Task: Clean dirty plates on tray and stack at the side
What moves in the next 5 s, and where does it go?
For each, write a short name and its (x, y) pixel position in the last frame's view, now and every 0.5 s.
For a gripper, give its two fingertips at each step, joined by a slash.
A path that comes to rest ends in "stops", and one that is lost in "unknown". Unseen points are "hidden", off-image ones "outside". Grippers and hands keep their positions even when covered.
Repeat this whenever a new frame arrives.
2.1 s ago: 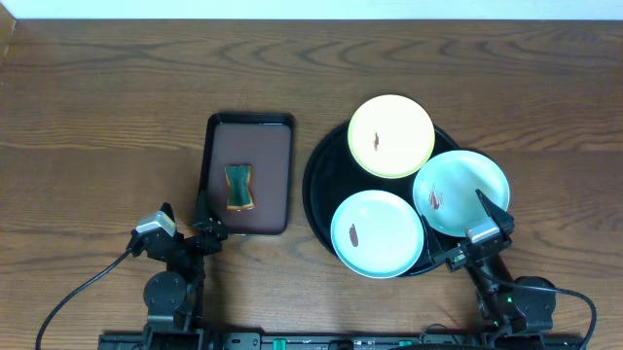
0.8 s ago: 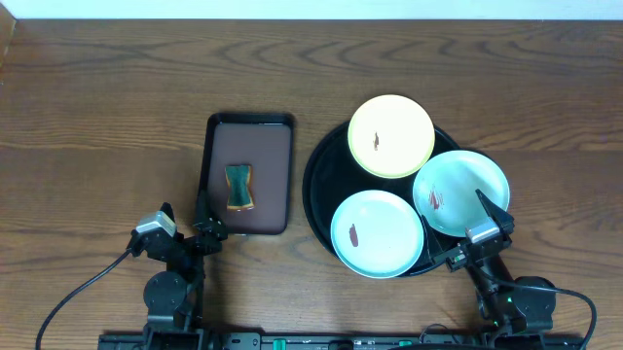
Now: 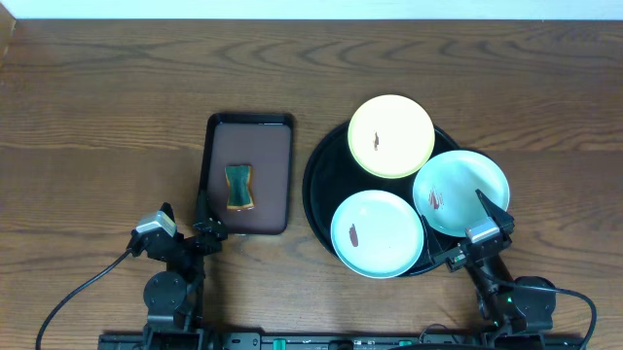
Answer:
green and orange sponge: (238, 187) (238, 187) (238, 187) (238, 187) (238, 187) (240, 188) (240, 188) (252, 190) (258, 193) (264, 178) (273, 159)
robot's left gripper: (171, 203)/(207, 193) (172, 202)/(207, 193) (183, 185)/(218, 183) (198, 167)/(236, 154) (242, 189)/(251, 186) (252, 198)/(254, 197) (225, 175)/(249, 170) (254, 190)/(256, 190) (252, 181)/(272, 179) (267, 194)/(269, 194) (272, 156)/(274, 156)
robot's right gripper: (425, 216)/(475, 193) (424, 217)/(475, 193) (422, 219)/(472, 188) (424, 165)/(471, 148) (414, 167)/(453, 163) (414, 172)/(453, 169) (414, 172)/(453, 168) (414, 172)/(453, 169) (413, 167)/(453, 164) (423, 148)/(453, 145) (426, 129)/(446, 129)

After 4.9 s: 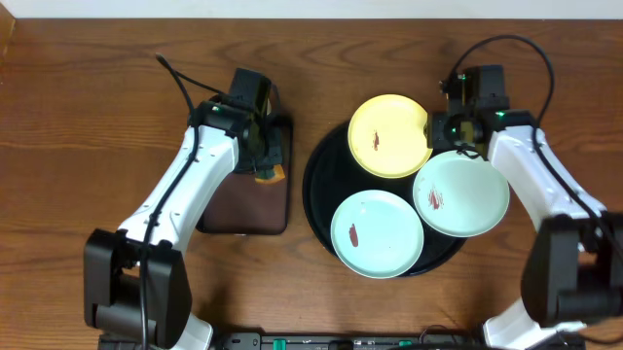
green and orange sponge: (269, 162) (292, 146) (332, 133) (370, 145) (363, 162) (369, 157) (360, 153) (352, 160) (368, 174) (326, 162) (266, 158)
yellow plate: (391, 136) (388, 139) (382, 157) (379, 159) (379, 159) (378, 159) (377, 160) stops
light green plate: (461, 193) (461, 193) (460, 206) (461, 203) (461, 203) (461, 204) (460, 203) (458, 199) stops
light green plate: (377, 233) (377, 233) (377, 242) (381, 244) stops
robot's left gripper: (270, 158)/(272, 158) (293, 143)/(294, 143) (333, 132)/(335, 132) (372, 144)/(374, 144) (360, 164)/(362, 164) (355, 150)/(357, 150) (350, 155)/(351, 154) (361, 162)/(362, 161) (364, 181)/(366, 181) (328, 162)/(329, 162) (256, 152)/(258, 152)
robot's right gripper: (427, 130)/(448, 129) (429, 139)/(429, 139) (422, 160)/(422, 160) (419, 158)/(419, 158) (419, 159)/(419, 159) (418, 161)/(418, 161) stops

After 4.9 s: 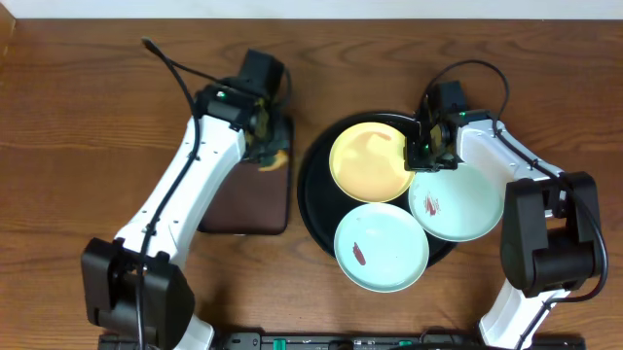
green and orange sponge: (274, 151) (237, 188) stops
yellow plate: (373, 162) (373, 162) (374, 162) (386, 146) (382, 139) (389, 132) (396, 135) stops
robot's left gripper: (270, 144)/(272, 143) (228, 179)/(246, 175) (210, 174)/(251, 168) (200, 174)/(244, 168) stops
robot's right gripper: (415, 164)/(415, 164) (415, 164)/(415, 164) (415, 157)/(415, 157) (429, 140)/(429, 140) (425, 126)/(425, 126) (423, 118)/(423, 118) (421, 116)/(421, 116) stops

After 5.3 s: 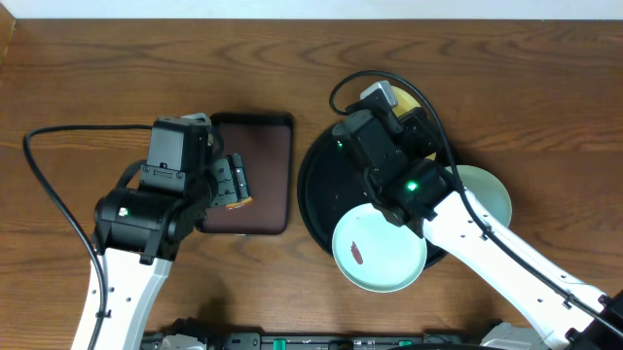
yellow plate: (397, 131) (394, 131) (401, 129) (489, 130) (573, 157) (565, 184) stops
light green plate: (462, 208) (462, 208) (462, 208) (462, 208) (462, 208) (462, 208) (462, 208) (462, 208) (463, 204) (443, 173) (404, 160)
robot's right gripper: (422, 112)/(422, 112) (422, 112)/(422, 112) (427, 118)/(427, 118) (535, 132)/(535, 132) (612, 212)/(612, 212) (581, 208)/(592, 235) (536, 153)/(554, 168) (517, 206)/(531, 212) (504, 217)/(515, 223) (500, 185)/(500, 185) (433, 169)/(433, 169)

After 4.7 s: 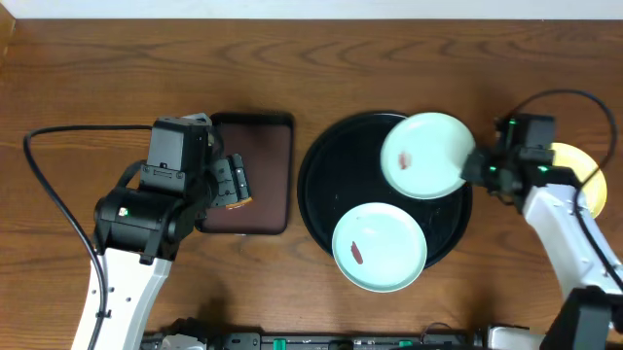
light green plate: (428, 156) (387, 162) stops
robot's left gripper: (201, 175)/(245, 169) (201, 175)/(245, 169) (205, 174)/(248, 168) (230, 189)/(243, 186) (235, 197)/(247, 195) (231, 188)/(243, 185) (236, 189)/(255, 184) (238, 192)/(255, 187) stops
robot's right gripper: (475, 165)/(475, 165) (426, 166)/(436, 170) (431, 152)/(445, 153) (432, 161)/(445, 162) stops

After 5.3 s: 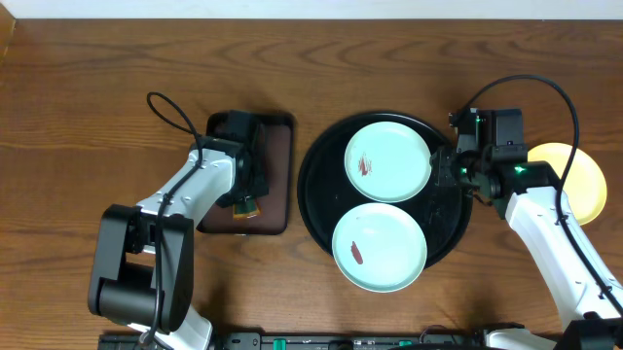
green and orange sponge: (245, 195) (249, 197) (252, 198) (300, 149) (344, 148) (373, 157) (365, 164) (372, 161) (367, 158) (363, 169) (383, 185)
light green plate: (387, 162) (387, 162) (387, 162) (387, 162) (387, 163) (387, 164) (385, 166) (385, 166) (380, 167) stops
robot's left gripper: (237, 195)/(259, 189) (242, 194)/(256, 190) (252, 195)/(254, 194) (303, 142)/(306, 142) (352, 133)/(354, 133) (375, 152)/(377, 152) (369, 166)/(371, 166) (381, 148)/(383, 148) (350, 152)/(352, 152) (367, 157)/(369, 157) (371, 182)/(373, 182)
robot's right gripper: (433, 160)/(445, 160) (433, 161)/(444, 161) (436, 160)/(441, 161) (428, 148)/(440, 147) (425, 159)/(425, 159) (428, 172)/(428, 172) (426, 172)/(426, 172) (426, 172)/(426, 172) (423, 173)/(423, 173) stops

